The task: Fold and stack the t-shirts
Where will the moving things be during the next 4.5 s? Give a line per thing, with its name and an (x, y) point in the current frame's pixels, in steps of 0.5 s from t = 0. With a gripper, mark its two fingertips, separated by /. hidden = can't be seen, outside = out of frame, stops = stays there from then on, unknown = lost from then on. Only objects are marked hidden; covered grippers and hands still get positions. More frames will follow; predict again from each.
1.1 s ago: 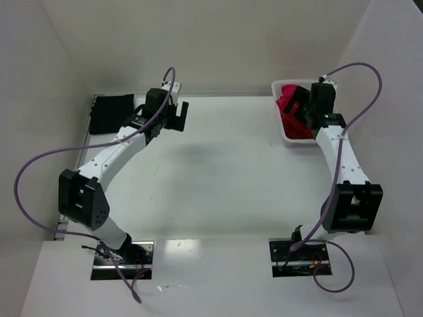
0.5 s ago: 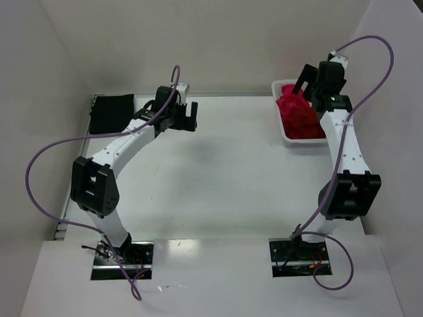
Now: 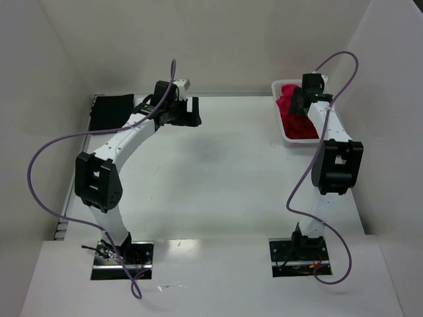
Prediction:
dark red t-shirt: (301, 120) (301, 120) (301, 119) (297, 105) (291, 103) (288, 130) (259, 147) (231, 143) (222, 137) (215, 131)
robot's left gripper: (182, 120)/(200, 122) (182, 121)/(200, 123) (182, 123)/(200, 125) (186, 108)/(203, 110) (183, 105)/(197, 105) (173, 126)/(189, 127) (160, 122)/(179, 124) (142, 126)/(164, 127) (142, 131)/(164, 129) (135, 127)/(156, 123)
robot's right gripper: (298, 113)/(319, 118) (295, 125)/(311, 132) (305, 115)/(305, 115) (296, 78)/(296, 78) (318, 27)/(318, 27) (290, 81)/(290, 81) (243, 72)/(243, 72) (233, 135)/(233, 135) (208, 112)/(208, 112) (230, 108)/(230, 108)

